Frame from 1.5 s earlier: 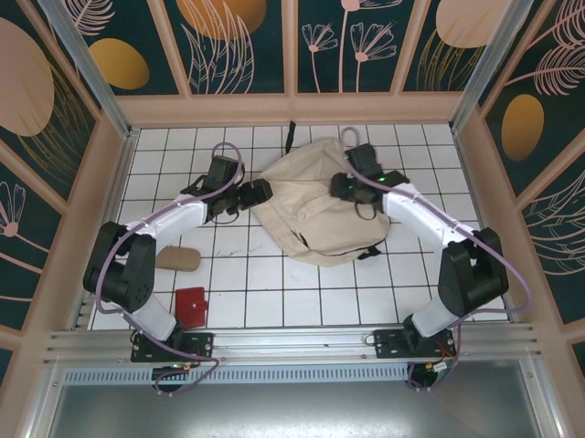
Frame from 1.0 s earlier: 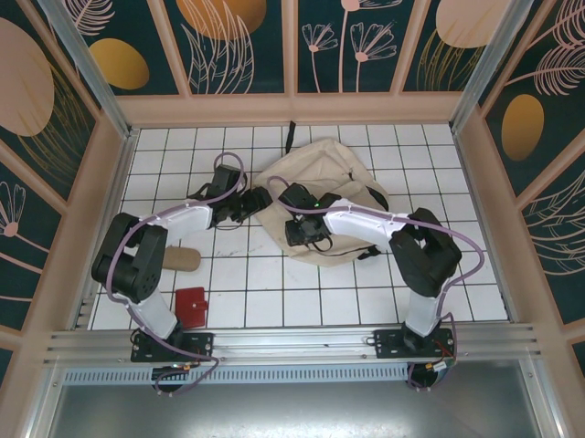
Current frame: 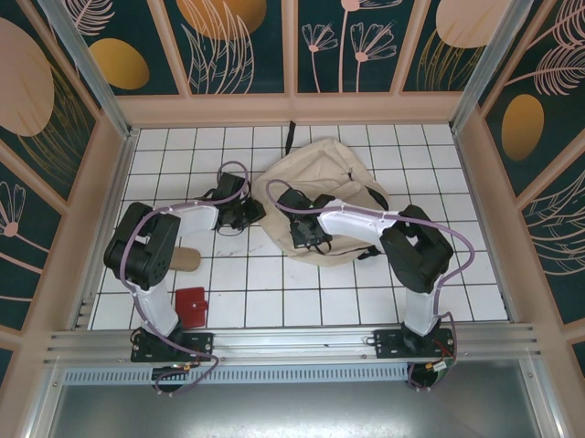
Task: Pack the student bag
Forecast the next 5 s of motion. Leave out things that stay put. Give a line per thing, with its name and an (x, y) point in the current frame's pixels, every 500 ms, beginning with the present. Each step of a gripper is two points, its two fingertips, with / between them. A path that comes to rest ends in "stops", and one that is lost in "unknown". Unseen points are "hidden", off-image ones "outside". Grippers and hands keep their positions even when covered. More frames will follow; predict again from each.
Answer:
robot's left gripper: (257, 217)/(262, 214) (256, 214)/(263, 211) (270, 221)/(283, 211) (279, 234)/(290, 224) (288, 230)/(298, 223) (294, 229)/(294, 229) (291, 226)/(291, 226) (277, 218)/(277, 218) (273, 214)/(273, 214) (255, 215)/(269, 204) (276, 240)/(289, 229)
robot's right gripper: (310, 238)/(310, 238) (318, 228)/(318, 228) (312, 228)/(312, 228) (311, 235)/(312, 235) (308, 239)/(309, 239) (308, 239)/(308, 239) (318, 233)/(318, 233) (321, 231)/(321, 231) (325, 226)/(325, 226) (302, 232)/(303, 232) (305, 236)/(305, 236)

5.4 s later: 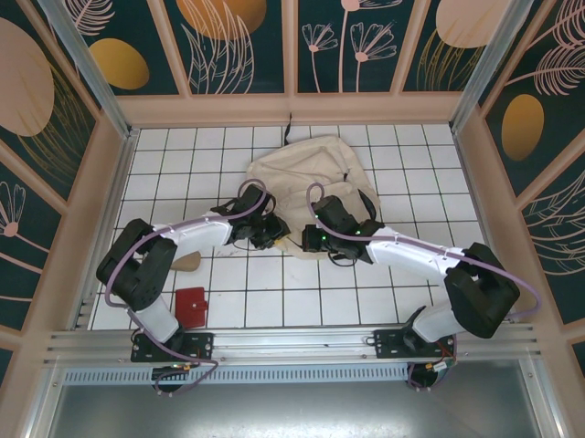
beige backpack: (315, 195) (317, 194) (317, 192) (315, 191) (313, 189) (312, 188) (311, 187) stops
robot's left gripper: (283, 238)/(288, 234) (290, 235)/(291, 235) (292, 234)/(292, 234) (285, 231)/(285, 231) (273, 219)/(273, 219) (273, 218)/(273, 218) (272, 218)/(272, 218) (260, 216)/(274, 207) (277, 231)/(285, 223) (281, 229)/(281, 229) (278, 228)/(278, 228)
robot's right gripper: (306, 238)/(306, 238) (324, 243)/(324, 243) (341, 236)/(341, 236) (343, 234)/(347, 235) (315, 244)/(330, 244) (303, 244)/(314, 243) (301, 240)/(302, 240) (296, 229)/(296, 229) (297, 228)/(297, 228) (302, 226)/(303, 226) (312, 224)/(312, 224)

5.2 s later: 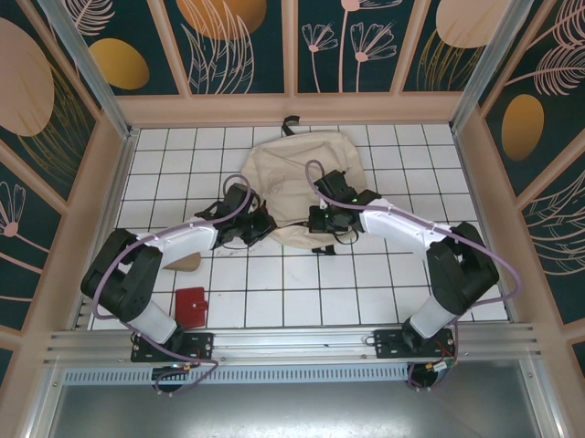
beige backpack: (306, 187) (302, 186) (296, 186) (292, 186) (284, 185) (284, 185) (283, 185) stops
robot's left gripper: (274, 227)/(274, 227) (264, 220)/(264, 220) (241, 210)/(241, 210) (225, 213)/(241, 200) (245, 223)/(256, 210) (249, 218)/(255, 211) (247, 220)/(247, 220) (249, 219)/(249, 219) (243, 219)/(243, 219) stops
robot's right gripper: (315, 224)/(315, 224) (332, 226)/(332, 226) (340, 222)/(340, 222) (296, 225)/(296, 225) (274, 225)/(275, 225) (273, 231)/(273, 231) (292, 227)/(292, 227) (304, 218)/(304, 218) (281, 227)/(281, 227) (262, 233)/(262, 233) (261, 232)/(261, 232)

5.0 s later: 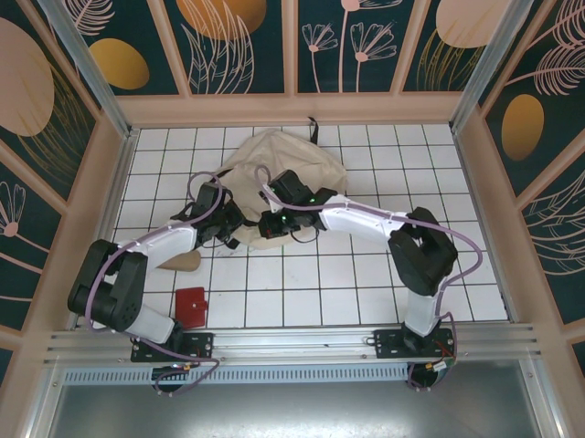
robot's left gripper: (240, 218)/(240, 218) (240, 218)/(240, 218) (233, 211)/(233, 211) (230, 209)/(230, 209) (229, 209)/(229, 209) (226, 212)/(227, 212) (225, 220)/(233, 214) (228, 223)/(241, 209) (246, 226)/(256, 215) (249, 225)/(256, 217) (253, 222)/(253, 222)
robot's right gripper: (262, 232)/(262, 232) (289, 226)/(289, 226) (283, 217)/(299, 217) (312, 186)/(327, 192) (322, 186)/(323, 186) (335, 166)/(335, 166) (332, 178)/(344, 185) (300, 212)/(315, 217) (288, 216)/(303, 223) (295, 224)/(300, 226) (300, 232)/(300, 232)

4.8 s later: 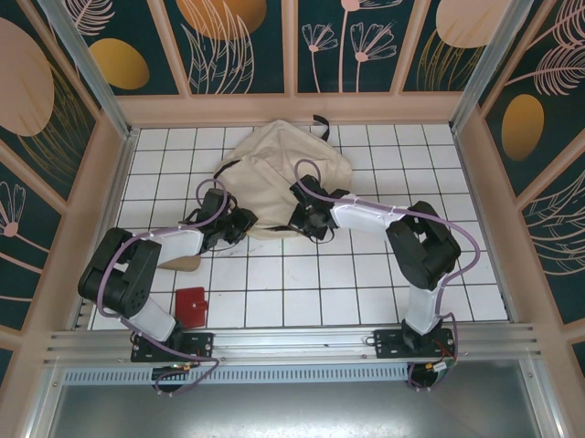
robot's right gripper: (300, 229)/(300, 229) (297, 232)/(300, 233) (280, 220)/(292, 220) (280, 231)/(293, 229) (280, 226)/(290, 224) (277, 230)/(286, 228) (277, 235)/(283, 234) (277, 239)/(284, 237) (275, 244)/(283, 241) stops

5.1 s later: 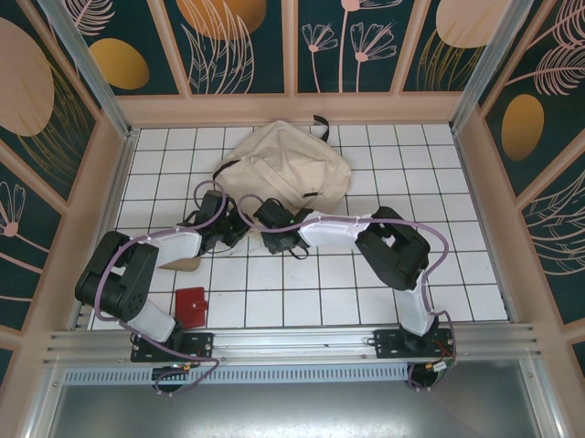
beige backpack: (281, 180) (281, 180) (281, 180) (290, 181) (299, 182) stops
robot's left gripper: (251, 224)/(251, 224) (248, 225)/(248, 225) (250, 225)/(250, 225) (250, 224)/(258, 214) (257, 205)/(271, 199) (296, 193)/(311, 191) (307, 207)/(322, 207) (300, 223)/(315, 223) (312, 238)/(324, 238) (314, 235)/(323, 235) (316, 234)/(317, 234)
robot's right gripper: (274, 242)/(280, 239) (281, 234)/(282, 234) (287, 228)/(287, 228) (311, 216)/(311, 216) (319, 215)/(319, 215) (325, 238)/(325, 238) (333, 221)/(342, 228) (336, 213)/(346, 223) (332, 215)/(340, 223) (331, 217)/(337, 223) (334, 220)/(335, 221)

